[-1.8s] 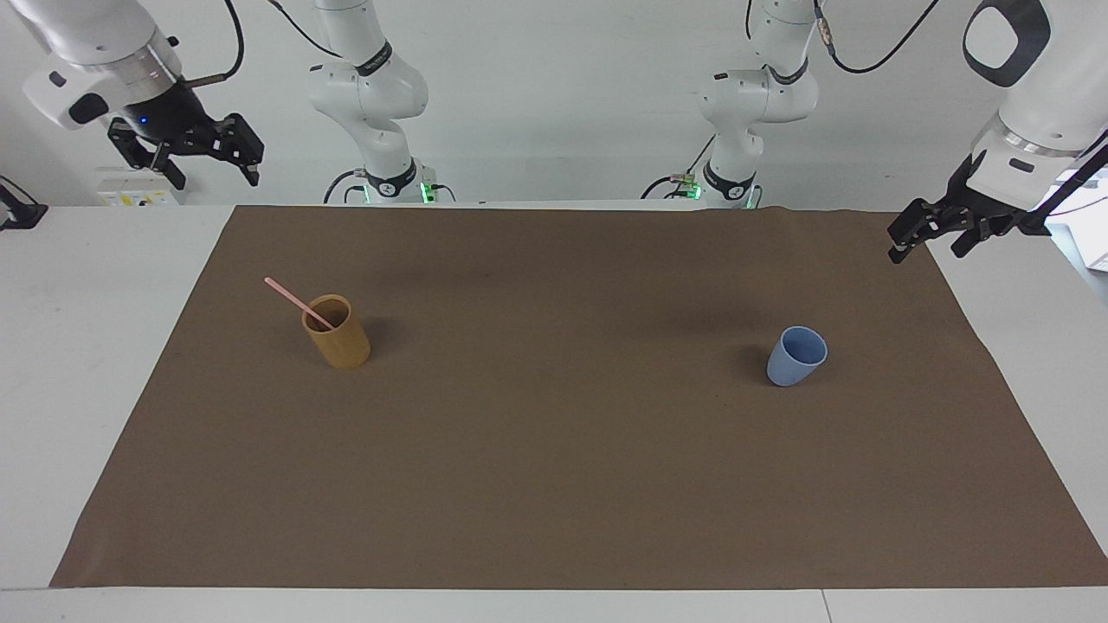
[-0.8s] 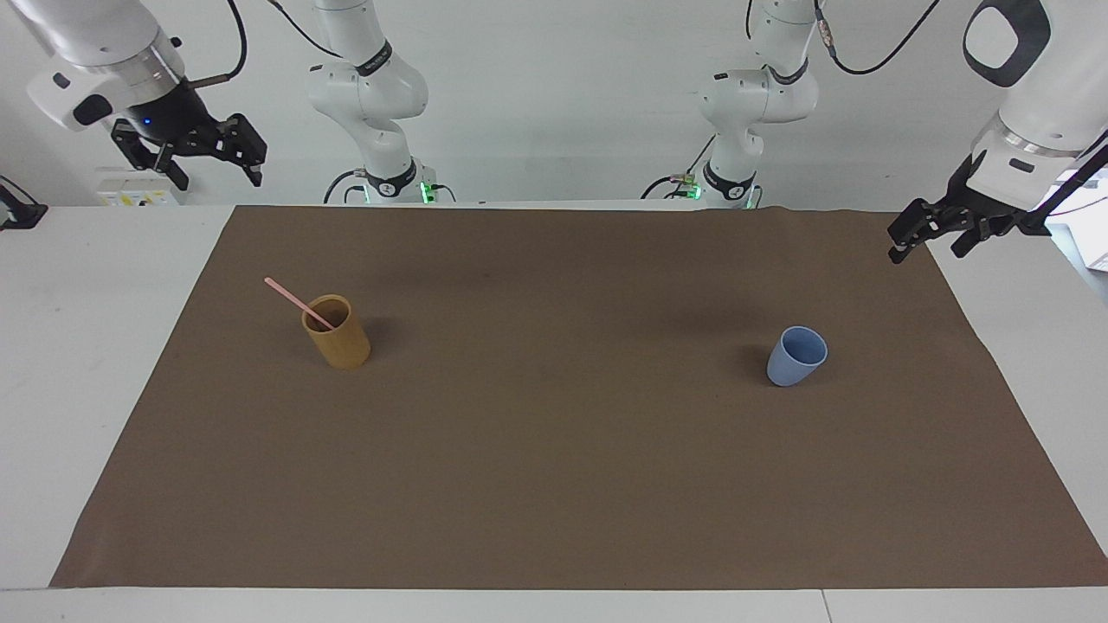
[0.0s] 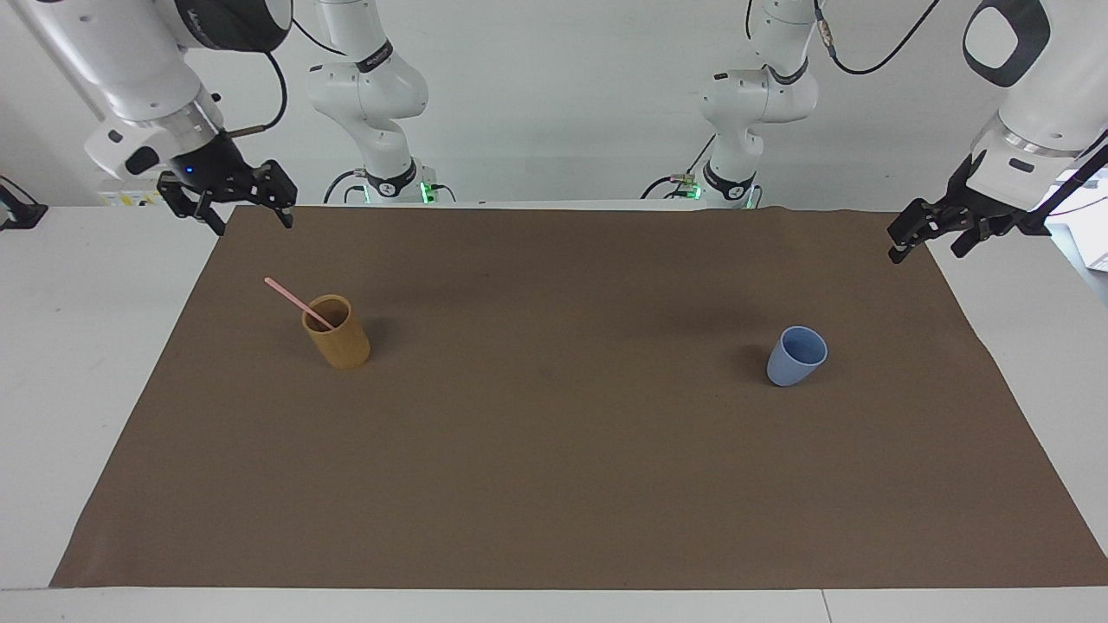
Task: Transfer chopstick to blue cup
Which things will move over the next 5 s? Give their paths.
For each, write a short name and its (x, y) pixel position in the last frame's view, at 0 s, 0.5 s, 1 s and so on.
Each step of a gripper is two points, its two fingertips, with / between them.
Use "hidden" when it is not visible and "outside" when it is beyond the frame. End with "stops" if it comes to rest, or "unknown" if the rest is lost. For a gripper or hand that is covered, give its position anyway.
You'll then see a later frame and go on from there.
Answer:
robot's right gripper: (225, 232)/(288, 225) (262, 260)/(316, 260) (267, 274)/(314, 278) (265, 286)/(307, 286) (266, 292)/(305, 290) (273, 293)/(303, 292) (280, 292)/(296, 291) (281, 291)/(299, 288) (285, 287)/(302, 282) (292, 284)/(297, 282) (284, 268)/(288, 267)

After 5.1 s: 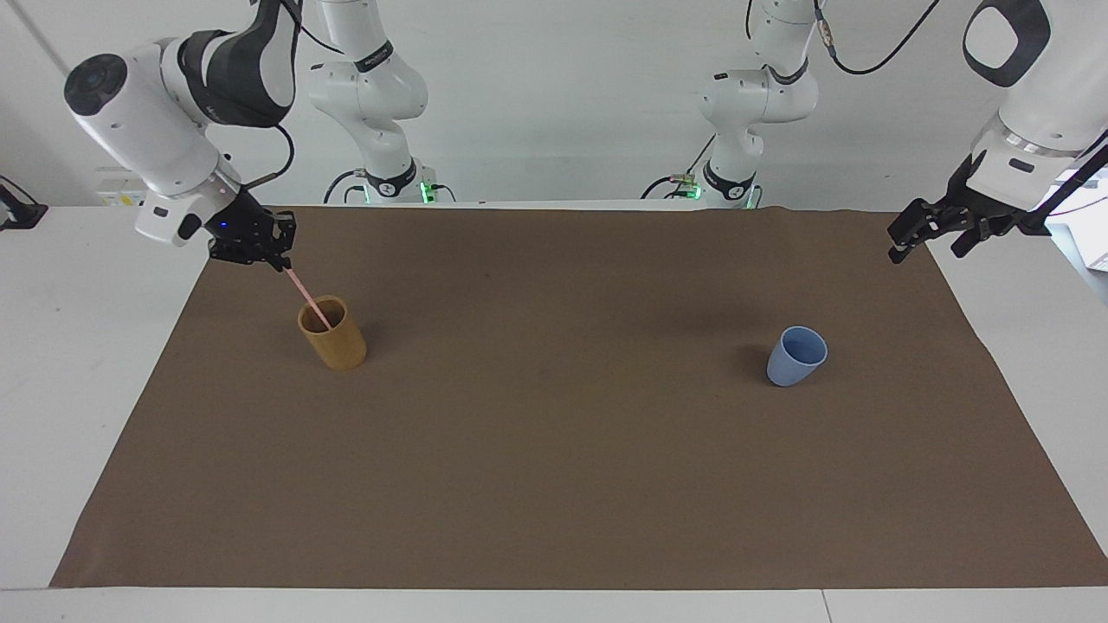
pink chopstick: (306, 296) (291, 230) (342, 223) (356, 230) (368, 235) (378, 238) (384, 239) (384, 239) (383, 239) (423, 240) (528, 257)
blue cup: (796, 356) (796, 356) (796, 356) (796, 356) (796, 356) (796, 356) (741, 356) (635, 336) (618, 332) stops
robot's left gripper: (899, 257)/(957, 251) (899, 257)/(957, 251) (899, 257)/(957, 251) (897, 259)/(954, 252) (847, 319)/(893, 307) (798, 340)/(829, 332) (762, 346)/(764, 345) (641, 322)/(642, 322) (625, 330)/(648, 322) (762, 303)/(810, 288) (889, 272)/(941, 261)
robot's right gripper: (280, 264)/(285, 262) (260, 193)/(265, 191) (325, 188)/(330, 186) (338, 197)/(344, 195) (349, 202)/(354, 200) (357, 206)/(362, 204) (363, 205)/(368, 204) (363, 205)/(368, 203) (363, 205)/(368, 203) (367, 199)/(373, 197) (535, 206)/(540, 204)

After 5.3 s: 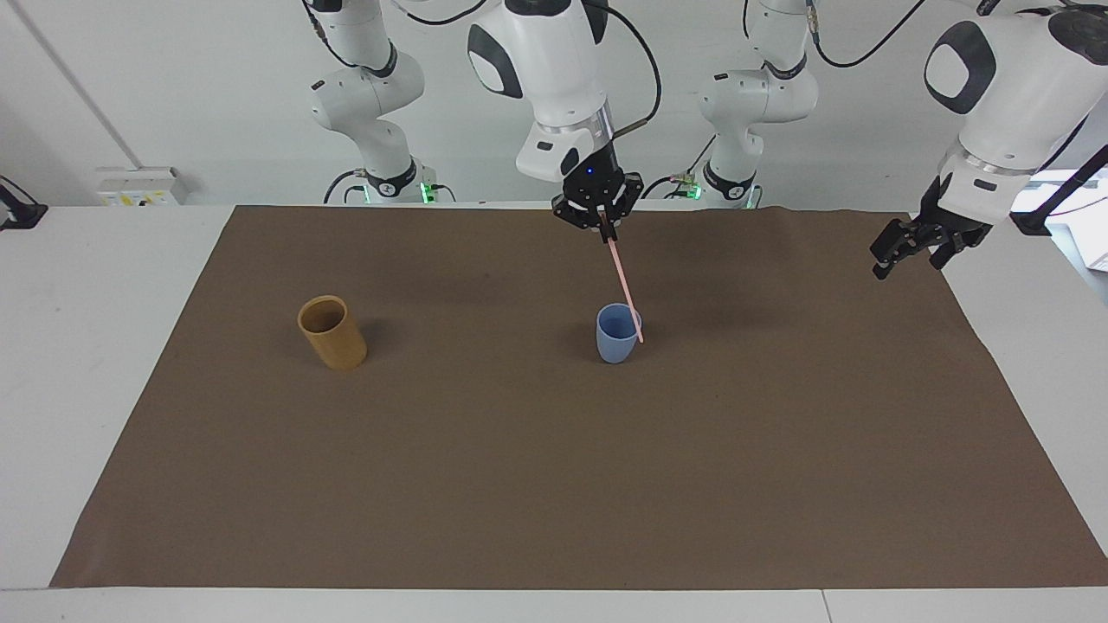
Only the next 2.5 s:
pink chopstick: (621, 275) (614, 276) (607, 260) (603, 273) (608, 308) (604, 308)
robot's right gripper: (607, 235)/(611, 233) (602, 243)/(606, 242) (597, 225)/(601, 224) (591, 230)/(601, 227) (499, 232)/(559, 226) (263, 198)/(332, 200)

